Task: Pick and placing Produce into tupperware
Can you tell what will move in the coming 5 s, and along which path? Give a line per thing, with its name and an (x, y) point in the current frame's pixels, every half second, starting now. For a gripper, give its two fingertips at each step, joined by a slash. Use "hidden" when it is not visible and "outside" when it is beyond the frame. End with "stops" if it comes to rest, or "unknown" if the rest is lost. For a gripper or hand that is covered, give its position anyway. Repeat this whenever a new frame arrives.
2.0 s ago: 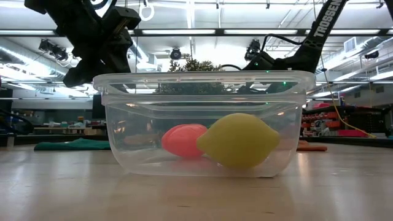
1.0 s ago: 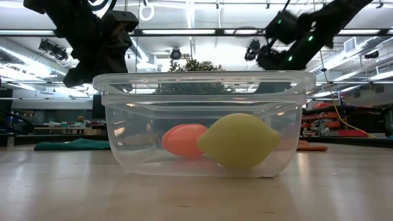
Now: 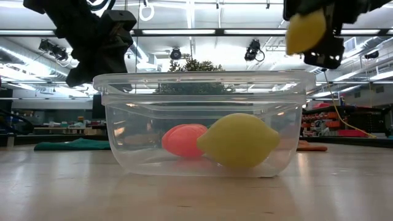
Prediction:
small yellow lemon: (305, 31) (233, 0) (198, 20) (210, 73) (203, 103) (200, 112) (183, 139) (162, 138) (158, 138) stops
large yellow lemon: (238, 141) (238, 141) (238, 141) (238, 141) (238, 141) (237, 140) (255, 140) (242, 141) (248, 141) (246, 141) (244, 141)
pink-red toy fruit: (186, 141) (186, 141) (186, 141) (186, 141) (184, 141) (177, 141) (173, 140) (183, 140) stops
robot's left gripper: (125, 96)/(131, 91) (116, 97)/(121, 91) (82, 106)/(84, 102) (79, 106)/(81, 102) (78, 107)/(80, 103) (77, 107)/(79, 103) (77, 106)/(79, 102) (80, 106)/(83, 102) (83, 105)/(86, 101) (85, 104)/(88, 100) (104, 100)/(109, 97)
robot's right gripper: (295, 22)/(294, 50) outside/(226, 13) (187, 10)/(189, 37) (204, 69)/(203, 89) (196, 98)/(196, 115) (192, 108)/(192, 123) (197, 105)/(197, 127) (223, 45)/(223, 64) (257, 31)/(261, 37) (316, 74)/(320, 80) (325, 111)/(332, 113)

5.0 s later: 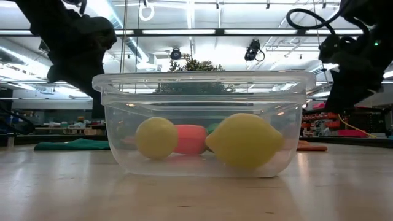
green pear: (217, 138) (217, 138) (217, 138) (217, 138) (217, 138) (217, 138) (217, 138) (217, 138) (215, 133) (231, 97) (240, 74)
robot's left gripper: (104, 100)/(109, 97) (111, 102)/(117, 99) (116, 103)/(121, 101) (115, 105)/(120, 103) (112, 107)/(117, 105) (111, 107)/(115, 105) (111, 107)/(115, 105) (111, 107)/(115, 105) (111, 107)/(115, 105) (112, 107)/(116, 105) (115, 106)/(119, 103)
robot's right gripper: (325, 111)/(332, 113) (295, 96)/(302, 97) (263, 106)/(265, 109) (240, 118)/(241, 122) (221, 118)/(225, 121) (210, 127)/(214, 128) (207, 133)/(212, 134) (208, 133)/(211, 134) (210, 125)/(212, 126) (234, 111)/(233, 112) (254, 38)/(246, 50)

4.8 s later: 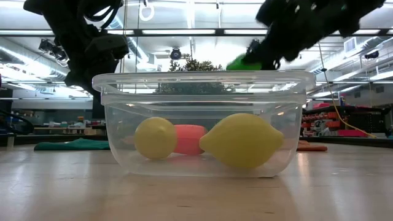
small yellow lemon: (156, 138) (156, 138) (156, 138) (157, 138) (158, 138) (159, 138) (159, 138) (160, 138) (162, 138) (167, 136) (166, 137)
green pear: (244, 71) (235, 80) (226, 89) (217, 98) (207, 91) (202, 92) (205, 107) (201, 121) (197, 138) stops
large yellow lemon: (242, 141) (242, 141) (242, 141) (242, 141) (243, 141) (243, 141) (243, 140) (241, 140) (238, 140) (233, 140) (233, 140)
robot's right gripper: (240, 66)/(237, 74) (255, 29)/(242, 41) (223, 65)/(208, 75) (219, 94)/(202, 102) (213, 93)/(195, 101) (203, 80)/(185, 89) (203, 105)/(184, 114) (206, 103)/(182, 115) (206, 97)/(186, 106) (221, 30)/(207, 44) (249, 28)/(245, 36)

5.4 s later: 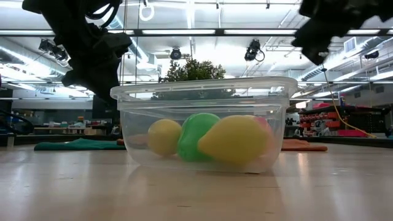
robot's left gripper: (117, 104)/(121, 102) (123, 99)/(129, 96) (150, 116)/(156, 113) (168, 110)/(176, 104) (164, 124)/(182, 110) (168, 126)/(185, 112) (169, 125)/(185, 113) (163, 128)/(180, 123) (166, 133)/(183, 129) (163, 136)/(186, 133) (163, 145)/(187, 143)
robot's right gripper: (292, 38)/(290, 42) (329, 81)/(329, 81) (330, 87)/(330, 87) (330, 87)/(330, 87) (329, 86)/(329, 86) (329, 87)/(329, 87) (328, 87)/(328, 87) (328, 87)/(328, 87) (326, 86)/(326, 86) stops

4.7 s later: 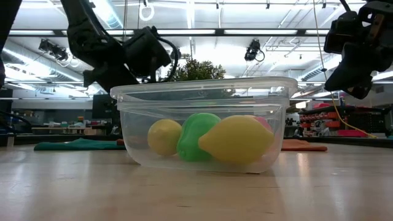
robot's left gripper: (162, 142)/(187, 140) (164, 145)/(187, 143) (165, 139)/(188, 139) (170, 134)/(190, 137) (179, 135)/(197, 136) (176, 139)/(193, 141) (176, 139)/(193, 141) (180, 140)/(189, 141) (181, 140)/(188, 140) (182, 139)/(188, 139) (184, 137)/(189, 137)

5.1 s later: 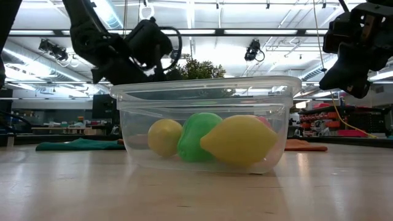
red strawberry: hidden hidden hidden (205, 60) (199, 63) (200, 79) (210, 101) hidden hidden hidden hidden
large yellow lemon: (239, 140) (240, 140) (240, 140) (241, 140) (241, 140) (241, 140) (241, 140) (249, 138) (255, 139) stops
robot's left gripper: (186, 132)/(191, 132) (192, 125)/(197, 123) (194, 118)/(200, 116) (202, 82)/(206, 76) (207, 63)/(210, 51) (202, 72)/(204, 61) (220, 99)/(223, 92) (209, 128)/(210, 124) (213, 127)/(216, 122) (233, 106)/(240, 93) (249, 22)/(256, 8)

